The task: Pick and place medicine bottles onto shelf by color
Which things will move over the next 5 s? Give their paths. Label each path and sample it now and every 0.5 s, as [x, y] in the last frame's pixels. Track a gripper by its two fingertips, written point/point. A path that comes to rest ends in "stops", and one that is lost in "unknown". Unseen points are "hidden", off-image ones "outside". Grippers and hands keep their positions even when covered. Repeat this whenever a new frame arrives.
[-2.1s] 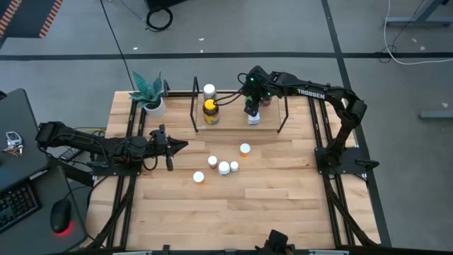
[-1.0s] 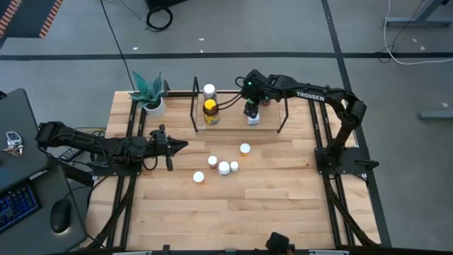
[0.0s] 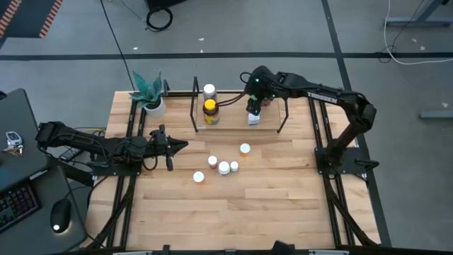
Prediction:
white medicine bottle: [224, 169] [224, 169] [224, 169] [224, 169] [224, 169] [224, 169] [224, 169] [224, 169] [224, 167] [226, 161] [233, 150]
robot's right gripper: [247, 102]/[253, 92] [231, 129]/[232, 116] [226, 152]/[226, 138] [235, 153]/[235, 139] [226, 168]/[224, 153] [223, 171]/[221, 155] [222, 176]/[219, 160] [222, 177]/[219, 161] [224, 174]/[222, 163] [224, 166]/[223, 155] [232, 154]/[231, 143]

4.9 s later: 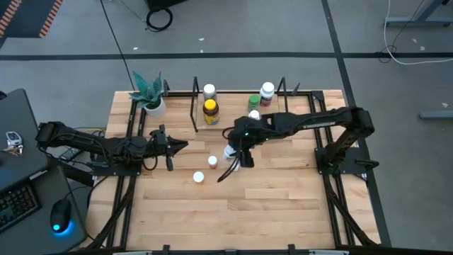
white medicine bottle: [231, 152] [242, 144] [250, 137] [256, 136] [262, 135] [266, 134] [270, 133] hidden hidden hidden hidden
robot's right gripper: [230, 156]/[229, 145] [242, 148]/[242, 137] [249, 138]/[254, 128] [254, 137]/[261, 130] [262, 137]/[271, 132] [270, 131]/[280, 128] [270, 131]/[280, 128] [270, 128]/[280, 126] [267, 124]/[277, 122] [266, 117]/[276, 117] [265, 116]/[275, 116]

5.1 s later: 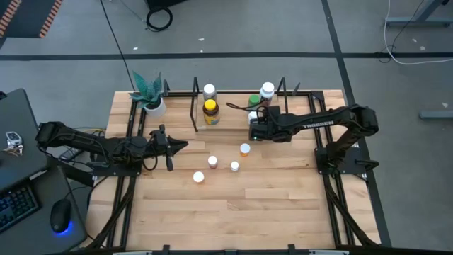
robot's right gripper: [264, 118]/[275, 117] [264, 119]/[274, 118] [264, 117]/[276, 117] [263, 119]/[275, 117] [264, 118]/[276, 117] [252, 122]/[262, 117] [229, 135]/[235, 123] [222, 138]/[223, 127] [217, 141]/[217, 130] [224, 150]/[223, 137] [218, 158]/[216, 144]

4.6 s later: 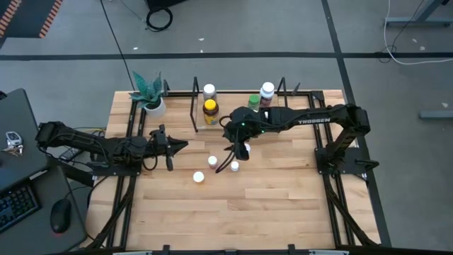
pink bottle with white cap: [212, 162] [212, 162] [212, 162] hidden hidden hidden hidden hidden hidden [221, 132] [224, 125]
robot's right gripper: [225, 151]/[223, 138] [216, 162]/[213, 148] [205, 164]/[202, 150] [207, 171]/[203, 156] [212, 169]/[208, 155] [213, 166]/[211, 154] [213, 160]/[212, 151] [213, 154]/[212, 146] [215, 150]/[215, 141] [220, 138]/[220, 129] [224, 128]/[225, 119]

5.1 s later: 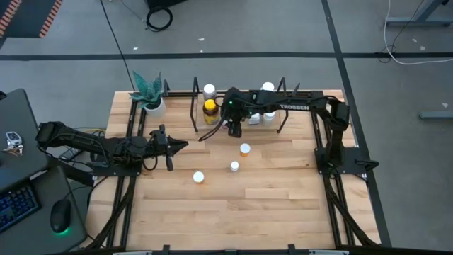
robot's right gripper: [225, 126]/[226, 118] [226, 122]/[228, 115] [226, 124]/[228, 116] [228, 125]/[230, 114] [227, 150]/[227, 136] [229, 173]/[228, 159] [233, 174]/[232, 161] [233, 171]/[232, 162] [233, 170]/[232, 162] [232, 167]/[232, 159] [231, 163]/[231, 155]

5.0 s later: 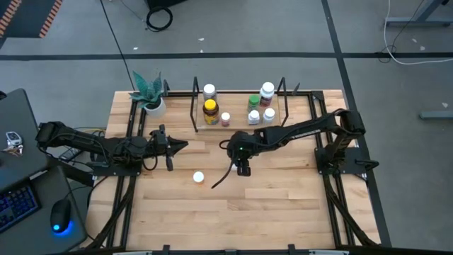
small white bottle: [234, 166] [234, 166] [234, 166] hidden hidden [229, 144] [229, 135] [234, 120] [236, 104] [230, 98] [226, 98]
robot's right gripper: [231, 163]/[231, 155] [230, 166]/[230, 154] [232, 170]/[232, 156] [233, 169]/[233, 157] [232, 166]/[232, 158] [228, 156]/[228, 148] [227, 139]/[227, 131] [231, 123]/[232, 115] [232, 106]/[234, 98] [227, 99]/[229, 93] [224, 103]/[226, 98]

